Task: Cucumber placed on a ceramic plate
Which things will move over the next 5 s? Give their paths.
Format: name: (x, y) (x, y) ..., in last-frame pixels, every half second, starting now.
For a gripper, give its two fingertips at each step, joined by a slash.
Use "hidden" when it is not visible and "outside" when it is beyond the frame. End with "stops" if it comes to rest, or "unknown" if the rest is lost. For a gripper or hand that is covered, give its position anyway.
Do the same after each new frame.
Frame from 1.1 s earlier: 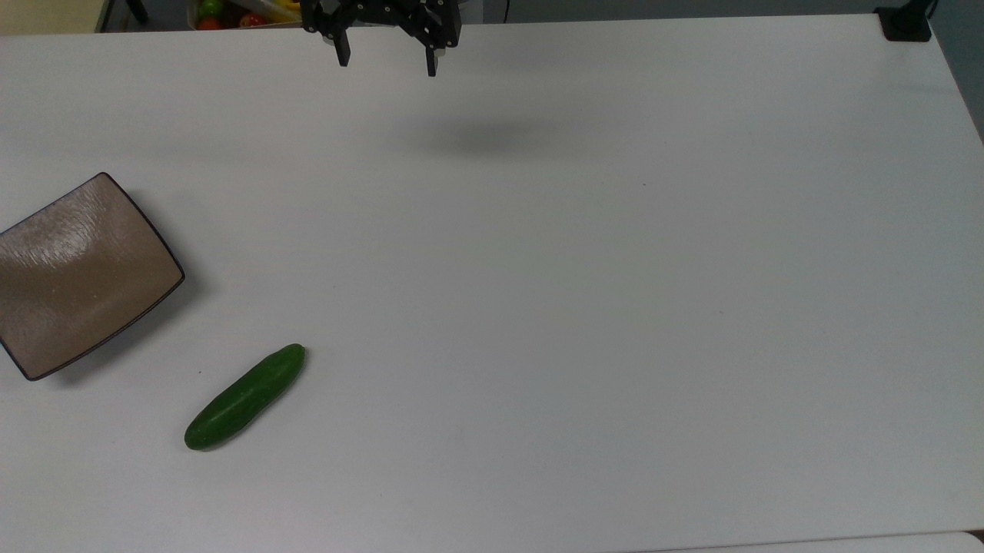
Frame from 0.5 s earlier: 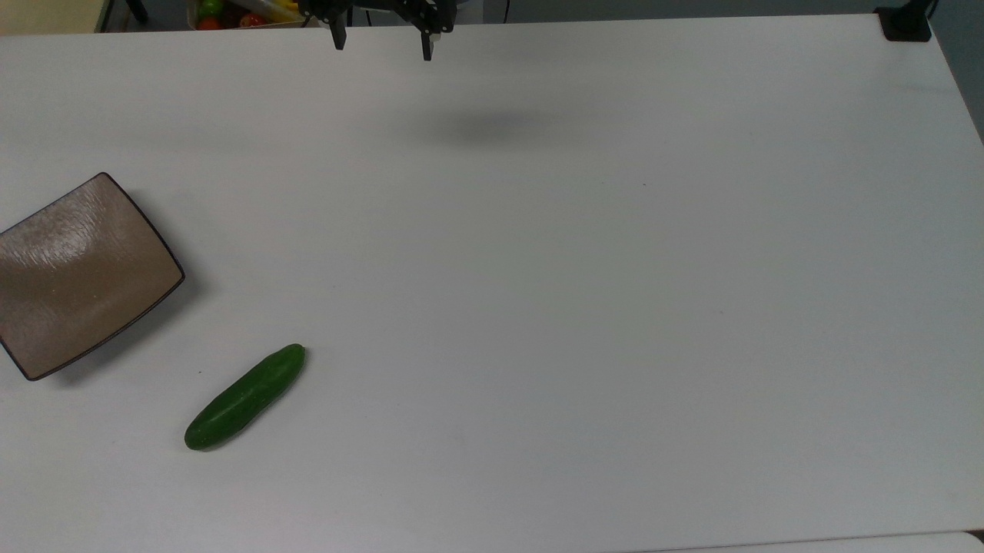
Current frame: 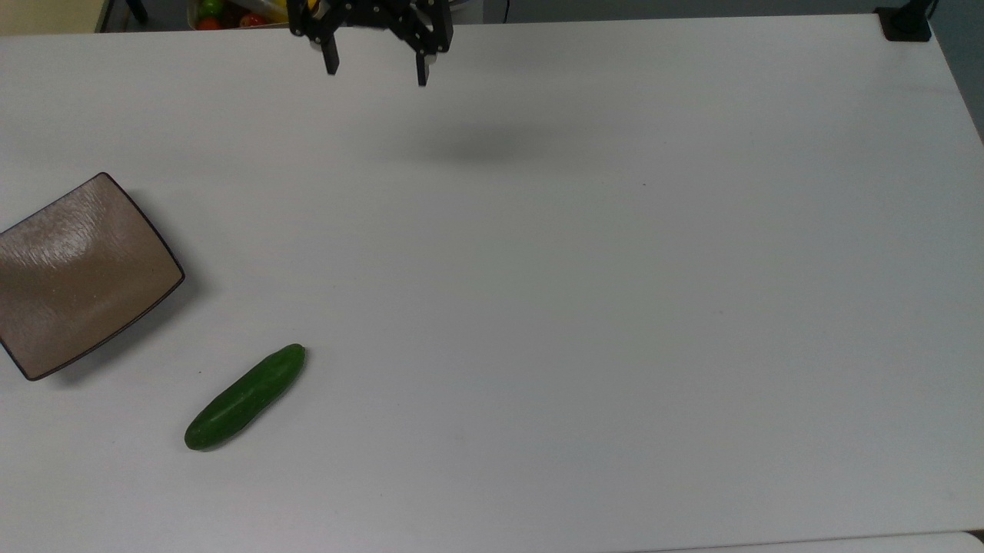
green cucumber: (244, 396) (244, 396) (244, 396) (244, 396) (244, 396) (245, 398) (246, 402) (235, 404) (184, 368) (146, 300) (108, 238)
gripper: (337, 69)/(419, 79) (286, 145)/(362, 167) (175, 249)/(235, 289) (176, 320)/(224, 366) (211, 356)/(255, 403) (223, 374)/(268, 419) (237, 394)/(258, 415) (228, 395)/(248, 417) (171, 363)/(192, 387) (143, 290)/(168, 313) (75, 219)/(103, 241)

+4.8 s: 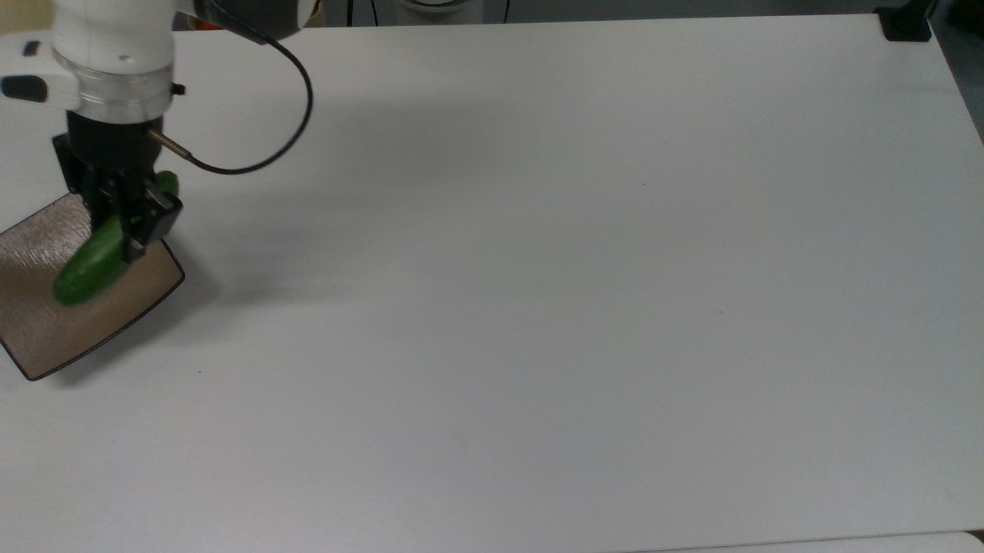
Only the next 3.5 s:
green cucumber: (115, 241) (94, 232) (80, 233) (83, 247) (97, 259) (95, 257) (81, 246) (88, 252)
gripper: (105, 235)/(134, 257) (57, 207)/(86, 229) (77, 224)/(115, 252) (66, 218)/(116, 255) (45, 188)/(95, 226) (115, 100)/(182, 133) (275, 55)/(356, 71) (342, 43)/(424, 52)

